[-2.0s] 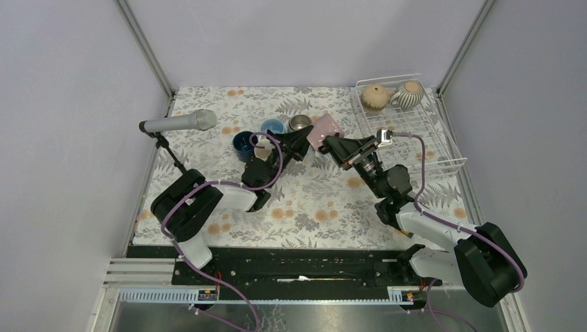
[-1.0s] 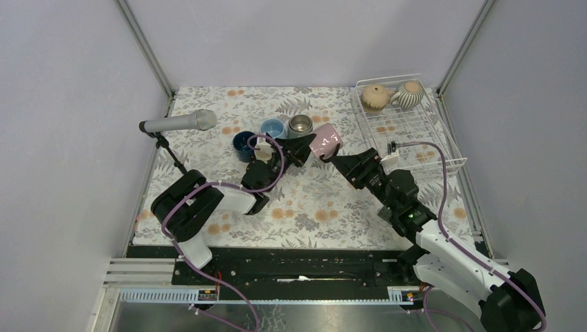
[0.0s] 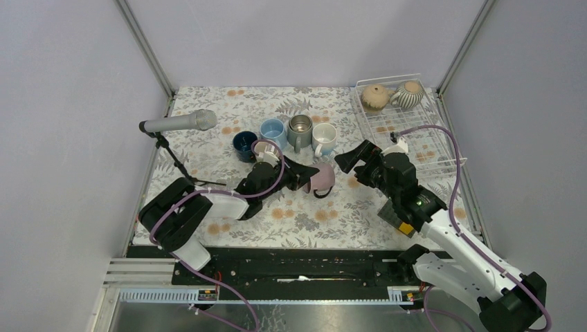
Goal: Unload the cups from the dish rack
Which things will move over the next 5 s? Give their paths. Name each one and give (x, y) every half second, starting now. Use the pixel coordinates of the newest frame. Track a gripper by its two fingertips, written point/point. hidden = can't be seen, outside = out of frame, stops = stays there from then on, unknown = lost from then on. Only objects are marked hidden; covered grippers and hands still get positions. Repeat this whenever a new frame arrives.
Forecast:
pink mug: (320, 178) (312, 182) (304, 176) (297, 167) (294, 163) (293, 162) (293, 162) (293, 162) hidden hidden hidden
robot's left gripper: (318, 170)/(318, 169) (318, 177)/(320, 176) (316, 172)/(318, 172) (311, 162)/(312, 162) (303, 159)/(304, 160) (303, 159)/(304, 159) (303, 152)/(308, 154) (306, 141)/(330, 152) (314, 159)/(338, 176) (313, 166)/(335, 184) (312, 163)/(334, 181)
robot's right gripper: (336, 157)/(355, 167) (343, 155)/(364, 165) (342, 150)/(364, 160) (345, 146)/(365, 157) (345, 145)/(364, 156) (345, 145)/(365, 157) (344, 141)/(364, 152) (348, 126)/(369, 138) (367, 101)/(387, 116) (383, 83)/(396, 98) (390, 86)/(398, 98)

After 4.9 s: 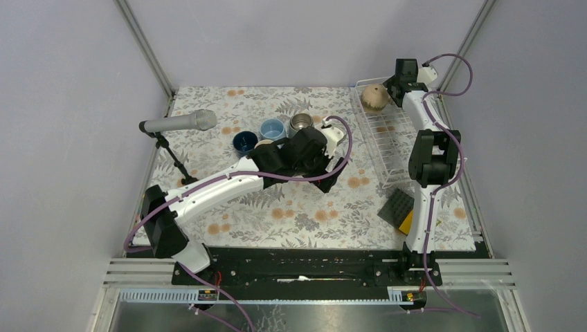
robot's left gripper: (313, 163)/(335, 181) (309, 162)/(331, 179) (309, 161)/(331, 178) (308, 161)/(330, 177) (308, 161)/(330, 176) (307, 159)/(329, 175) stops
robot's right gripper: (390, 86)/(398, 98) (392, 90)/(399, 99) (395, 94)/(400, 102) (397, 101)/(401, 107) (400, 105)/(406, 112) (400, 106)/(407, 113) (400, 109)/(409, 115) (398, 109)/(407, 114) (400, 113)/(405, 115) stops

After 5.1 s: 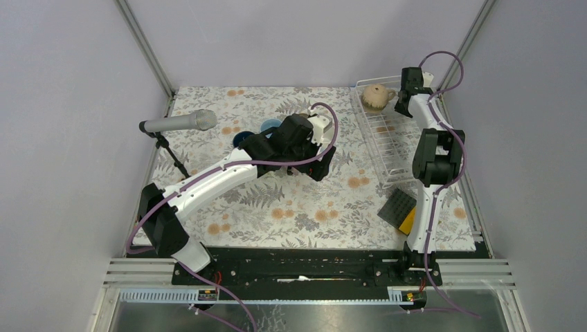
striped mug: hidden hidden (417, 94) (415, 95) (395, 106) (374, 125) (357, 135) (349, 140) (345, 136) (343, 136) (345, 145)
robot's left gripper: (305, 158)/(327, 172) (307, 157)/(330, 171) (310, 159)/(333, 170) (311, 165)/(334, 169) (315, 152)/(334, 147) (329, 149)/(338, 138) (339, 152)/(341, 137) (344, 143)/(341, 131) (342, 135)/(338, 128) (341, 131)/(340, 129) (344, 132)/(344, 131)
robot's right gripper: (404, 112)/(408, 114) (405, 109)/(409, 111) (408, 106)/(413, 108) (408, 109)/(412, 111) (392, 119)/(397, 122) (369, 142)/(373, 145) (351, 153)/(354, 156) (345, 158)/(347, 161) (340, 152)/(341, 156) (338, 153)/(339, 156) (338, 150)/(344, 161)

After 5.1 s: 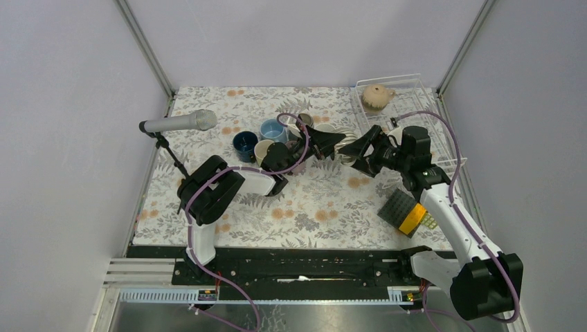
striped mug: (346, 147) (342, 156) (338, 166) (329, 167) (320, 177) stops
robot's left gripper: (345, 135)/(345, 134) (346, 143)/(346, 143) (345, 156)/(346, 156) (342, 159)/(343, 159) (333, 181)/(334, 182) (336, 177)/(337, 177) (335, 180)/(336, 180) (334, 179)/(336, 180) (332, 176)/(339, 179) (327, 165)/(349, 175) (324, 150)/(348, 161)
robot's right gripper: (340, 150)/(348, 162) (354, 153)/(372, 165) (373, 132)/(396, 144) (381, 119)/(402, 134) (380, 117)/(401, 132) (380, 117)/(401, 132) (380, 117)/(401, 132) (378, 117)/(399, 132) (377, 118)/(398, 133) (375, 112)/(395, 127) (371, 85)/(392, 96)

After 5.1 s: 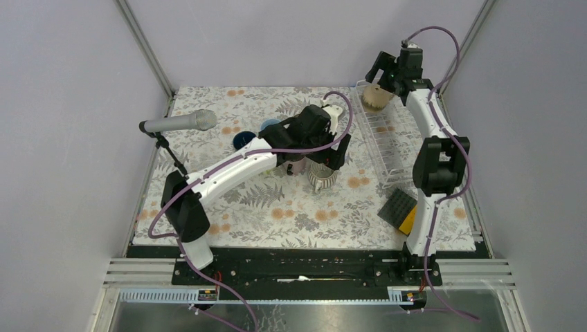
robot's right gripper: (367, 77)/(388, 86) (364, 75)/(384, 83) (362, 76)/(382, 83) (362, 76)/(381, 83) (364, 82)/(383, 90) (366, 92)/(385, 101) (372, 91)/(392, 99) (372, 96)/(391, 104) (367, 107)/(385, 116) (369, 109)/(387, 115) (365, 111)/(380, 113)

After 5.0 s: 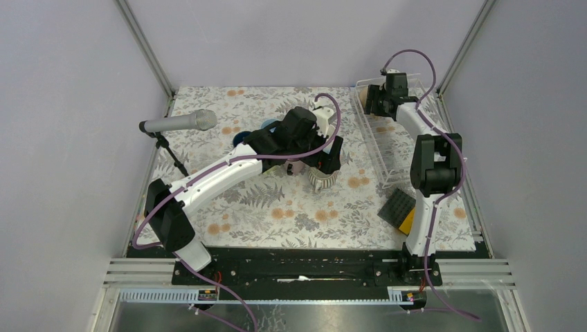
round tan mug: (372, 98) (372, 97) (372, 97) (379, 93) (386, 90) (373, 105) (336, 137) (316, 142) (310, 147) (306, 149) (305, 149)
robot's left gripper: (317, 154)/(340, 166) (317, 153)/(339, 165) (316, 153)/(338, 165) (315, 155)/(338, 166) (314, 156)/(338, 163) (307, 168)/(326, 165) (298, 163)/(307, 153) (301, 157)/(300, 145) (303, 151)/(297, 140) (303, 144)/(297, 137) (301, 138)/(300, 137)
robot's right gripper: (365, 111)/(380, 112) (366, 113)/(377, 114) (370, 113)/(374, 114) (374, 113)/(379, 114) (384, 104)/(388, 105) (374, 119)/(379, 120) (338, 151)/(341, 153) (315, 158)/(318, 160) (310, 163)/(312, 166) (305, 163)/(306, 166) (303, 163)/(304, 165)

